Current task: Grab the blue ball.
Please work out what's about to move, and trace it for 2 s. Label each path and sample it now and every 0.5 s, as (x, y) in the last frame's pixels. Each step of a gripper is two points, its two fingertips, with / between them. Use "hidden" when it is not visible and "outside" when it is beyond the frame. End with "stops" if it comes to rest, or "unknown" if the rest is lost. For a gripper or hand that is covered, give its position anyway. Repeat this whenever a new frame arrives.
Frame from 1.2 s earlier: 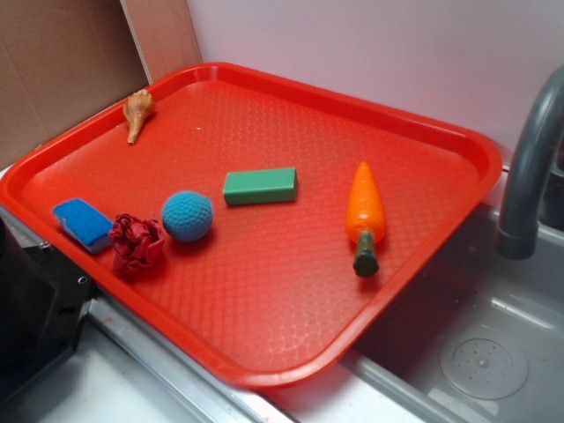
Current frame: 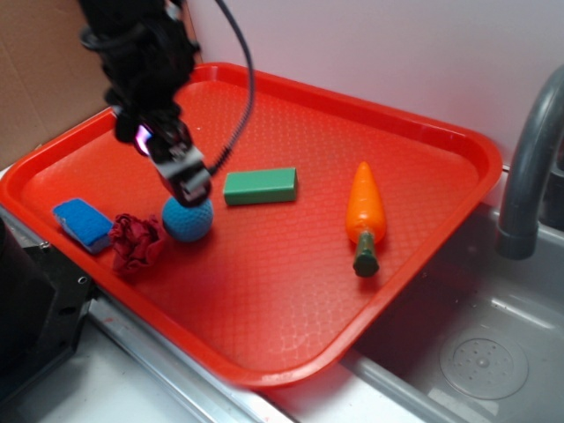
blue crocheted ball: (188, 216) (190, 216) (180, 204) (135, 136) (103, 80)
robot's right gripper: (159, 151)/(193, 187) (192, 208)/(223, 244) (202, 217)/(223, 240) (148, 135)/(169, 152) (107, 67)/(133, 79)

